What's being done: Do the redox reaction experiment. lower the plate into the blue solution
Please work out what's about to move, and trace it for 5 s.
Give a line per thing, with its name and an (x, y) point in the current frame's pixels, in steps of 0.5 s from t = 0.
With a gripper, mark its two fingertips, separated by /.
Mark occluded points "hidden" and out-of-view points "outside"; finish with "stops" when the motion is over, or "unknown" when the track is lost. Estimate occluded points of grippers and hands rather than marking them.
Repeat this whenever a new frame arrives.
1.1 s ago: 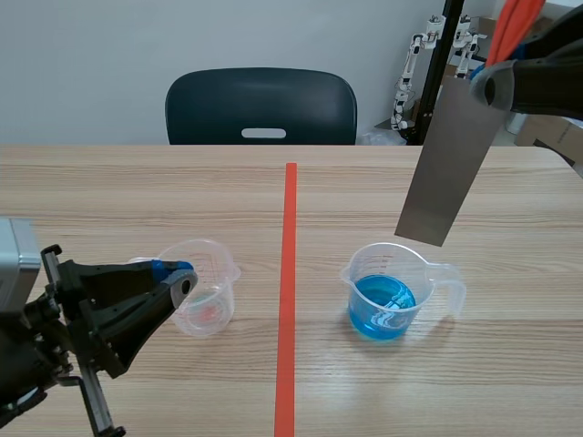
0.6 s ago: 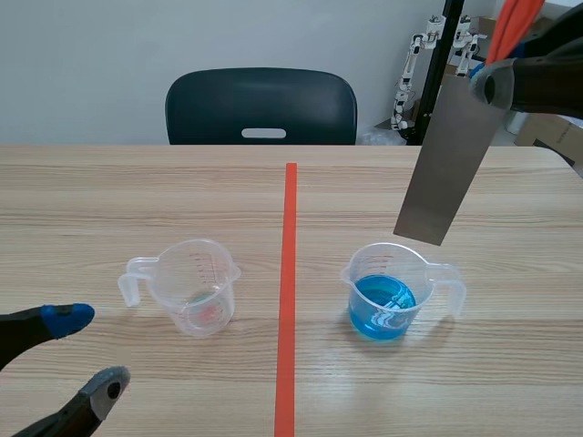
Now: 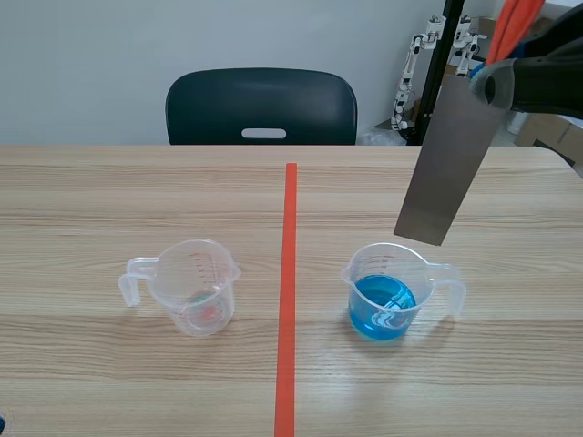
metal plate with red tab: (455, 146) (454, 143) (454, 143) (444, 157) (433, 175) (420, 201) (407, 243) (404, 257) (402, 264) stops
robot's right gripper: (489, 73)/(489, 72) (489, 70)/(489, 68) (489, 70)/(489, 68) (485, 97)/(486, 95) (462, 110)/(463, 108) (446, 139)/(446, 138) (428, 191)/(429, 189) (423, 216)/(423, 215) (417, 224)/(417, 223) stops

